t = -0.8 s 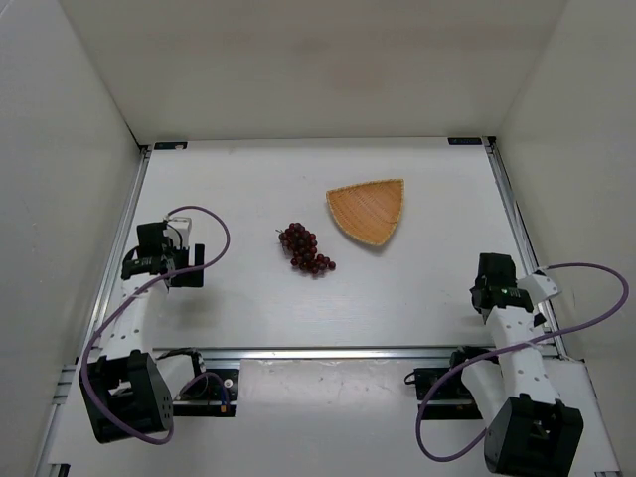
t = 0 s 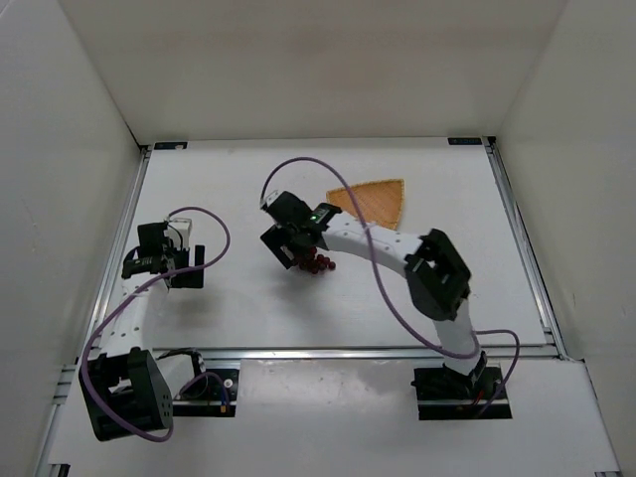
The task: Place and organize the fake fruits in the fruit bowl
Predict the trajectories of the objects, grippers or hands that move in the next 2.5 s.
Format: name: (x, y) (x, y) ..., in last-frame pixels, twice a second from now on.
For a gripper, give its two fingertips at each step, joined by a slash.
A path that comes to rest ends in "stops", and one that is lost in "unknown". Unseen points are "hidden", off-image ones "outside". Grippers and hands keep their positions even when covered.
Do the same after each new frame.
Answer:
dark red grape bunch: (305, 249) (324, 233) (363, 197) (362, 209) (358, 209) (356, 209)
left gripper: (200, 244)/(183, 247) (202, 229)/(184, 232) (206, 201)/(187, 203) (280, 240)/(263, 231) (288, 254)/(271, 244) (292, 261)/(276, 250)
right gripper: (289, 266)/(307, 253) (312, 242)/(328, 236) (356, 194)/(368, 196) (353, 191)/(372, 196) (406, 197)/(425, 206) (435, 201)/(453, 211)

